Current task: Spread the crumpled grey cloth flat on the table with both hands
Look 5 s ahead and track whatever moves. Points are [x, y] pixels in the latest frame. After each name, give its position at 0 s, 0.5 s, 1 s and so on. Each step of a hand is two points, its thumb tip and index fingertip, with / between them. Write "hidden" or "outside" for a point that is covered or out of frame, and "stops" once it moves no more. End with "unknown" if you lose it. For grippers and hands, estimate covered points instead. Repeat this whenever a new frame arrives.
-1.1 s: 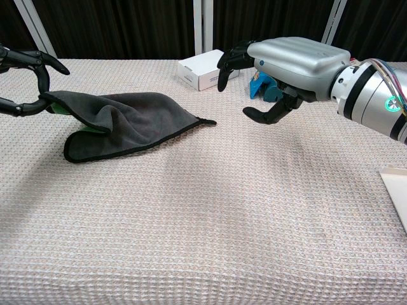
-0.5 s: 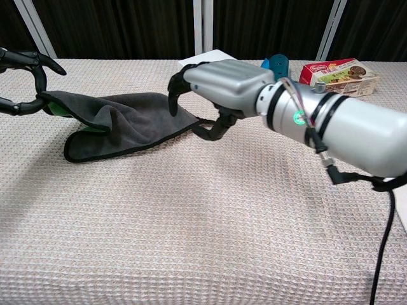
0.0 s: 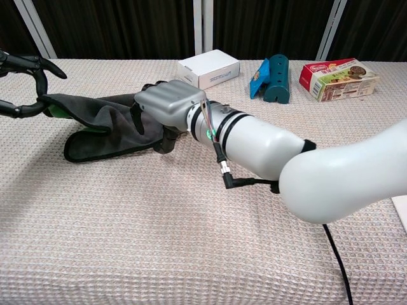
grey cloth: [121, 123] [120, 123] [114, 119] [143, 136] [154, 145] [153, 147] [153, 147] [153, 149] [153, 155] [151, 165] [150, 171]
left robot hand: [48, 104]/[42, 97] [42, 101]/[37, 94] [29, 88]/[23, 81] [37, 112]/[33, 104] [43, 134]/[41, 127] [43, 139]/[41, 132] [41, 139]/[39, 132] [41, 144]/[38, 137] [33, 167]/[30, 161] [30, 196]/[26, 190] [27, 205]/[30, 193]
right robot hand: [155, 149]/[142, 133] [139, 149]/[133, 139] [149, 128]/[144, 123] [212, 119]/[204, 117] [232, 144]/[205, 130] [233, 169]/[180, 140] [220, 205]/[188, 189] [208, 204]/[199, 198] [221, 215]/[216, 211] [241, 225]/[235, 221] [247, 231]/[227, 218]

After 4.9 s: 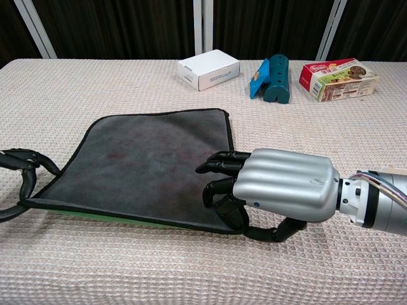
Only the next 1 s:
grey cloth: [149, 168] [151, 180] [151, 180]
left robot hand: [29, 206]/[24, 200] [18, 204]/[53, 166] outside
right robot hand: [243, 231]/[237, 227] [264, 233]/[188, 184] [311, 128]/[282, 84]

